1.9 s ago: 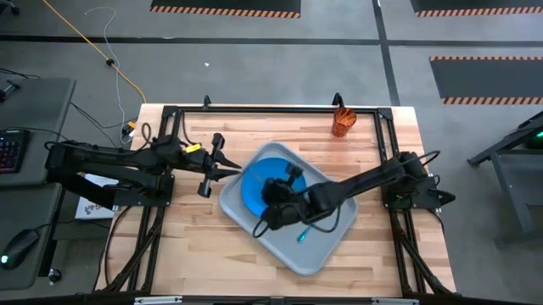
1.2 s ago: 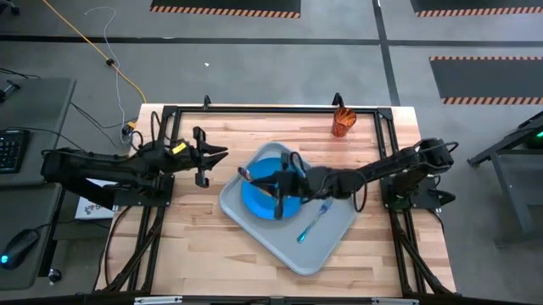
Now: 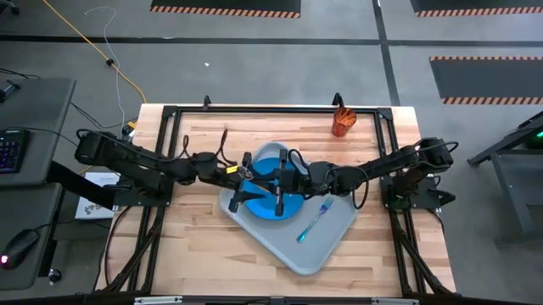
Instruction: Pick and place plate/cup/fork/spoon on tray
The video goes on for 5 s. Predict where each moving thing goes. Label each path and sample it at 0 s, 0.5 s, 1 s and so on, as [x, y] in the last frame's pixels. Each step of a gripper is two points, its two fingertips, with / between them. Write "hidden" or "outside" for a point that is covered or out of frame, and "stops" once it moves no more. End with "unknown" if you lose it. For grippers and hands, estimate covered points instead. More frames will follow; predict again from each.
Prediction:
orange-handled spoon: [249, 178] [249, 176] [249, 176] [244, 184] [239, 192] [238, 214] [243, 216] [243, 221] [245, 219] [246, 218] [247, 215]
robot's left gripper: [270, 182]/[267, 196] [269, 184]/[269, 186] [269, 185]/[269, 186] [269, 185]/[269, 186] [256, 185]/[256, 186] [242, 222]/[241, 223] [230, 228]/[229, 229] [231, 237]/[230, 238] [234, 235]/[234, 236] [235, 233]/[235, 234] [240, 229]/[237, 232]
robot's right gripper: [250, 180]/[250, 180] [250, 179]/[250, 179] [250, 180]/[250, 180] [250, 180]/[250, 179] [263, 193]/[264, 181] [265, 212]/[263, 199] [274, 202]/[272, 192] [267, 206]/[266, 198] [265, 209]/[263, 201] [262, 206]/[261, 201] [262, 203]/[262, 203]

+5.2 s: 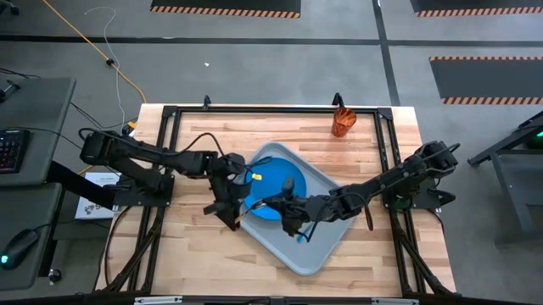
orange-handled spoon: [248, 213] [269, 213] [297, 231] [317, 235] [321, 233] [323, 233] [323, 234] [322, 233] [321, 231] stops
robot's left gripper: [238, 228]/[235, 230] [243, 208]/[239, 210] [254, 178]/[249, 183] [237, 156]/[235, 165] [234, 164]/[231, 172] stops
robot's right gripper: [263, 201]/[263, 201] [283, 198]/[283, 198] [314, 214]/[314, 214] [346, 223]/[346, 223] [347, 218]/[347, 218] [349, 213]/[349, 213] [346, 220]/[346, 220] [346, 223]/[346, 223] [343, 222]/[343, 222] [343, 222]/[343, 217] [352, 216]/[351, 209]

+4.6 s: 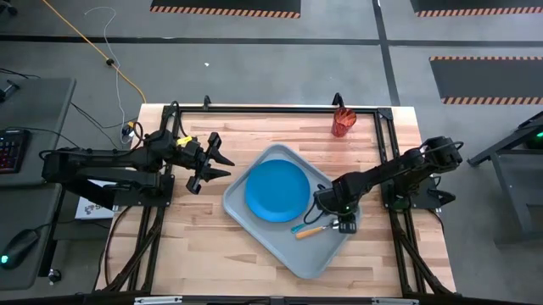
robot's right gripper: [345, 222]/[345, 215] [345, 213]/[345, 206] [293, 220]/[293, 219] [296, 231]/[296, 231] [297, 231]/[297, 231] [300, 232]/[300, 232] [302, 236]/[302, 236] [302, 237]/[302, 237] [295, 230]/[295, 230] [291, 230]/[291, 230] [294, 232]/[294, 232]

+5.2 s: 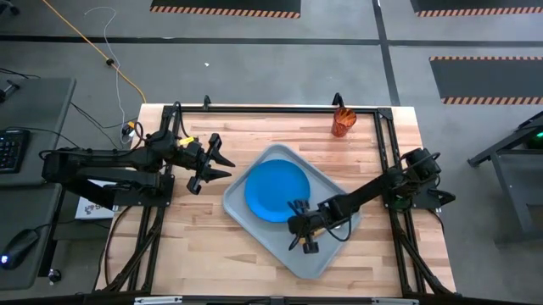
robot's right gripper: [292, 232]/[292, 232] [291, 230]/[291, 230] [292, 233]/[292, 233] [292, 233]/[292, 233] [321, 259]/[321, 259] [341, 246]/[341, 246] [347, 229]/[347, 229] [346, 225]/[346, 225] [347, 222]/[347, 222] [345, 216]/[345, 216] [344, 206]/[344, 206]

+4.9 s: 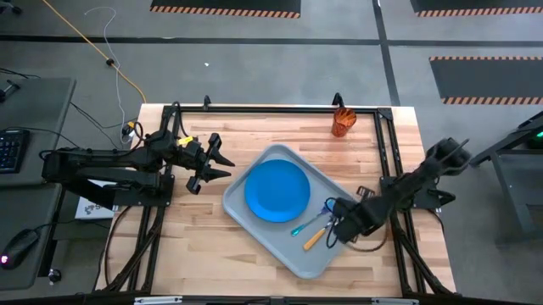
robot's right gripper: [352, 213]/[352, 213] [336, 151]/[337, 150] [332, 111]/[345, 106] [328, 125]/[341, 119] [336, 134]/[343, 130] [342, 145]/[342, 144] [325, 191]/[325, 191] [320, 192]/[320, 192] stops

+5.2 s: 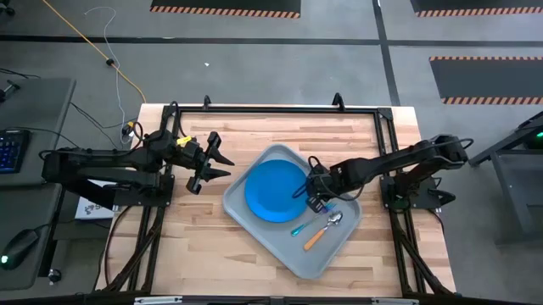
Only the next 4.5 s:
robot's left gripper: [234, 165]/[231, 173] [234, 165]/[231, 173] [234, 165]/[231, 173] [234, 165]/[231, 173] [234, 165]/[231, 173] [235, 165]/[231, 173] [235, 167]/[232, 174] [235, 165]/[232, 173] [231, 165]/[228, 172] [225, 158]/[224, 165]
robot's right gripper: [319, 192]/[319, 192] [318, 193]/[318, 193] [317, 195]/[319, 193] [316, 197]/[322, 190] [317, 186]/[323, 180] [322, 175]/[328, 167] [332, 175]/[338, 166] [320, 153]/[322, 144] [311, 146]/[314, 137] [310, 148]/[312, 138]

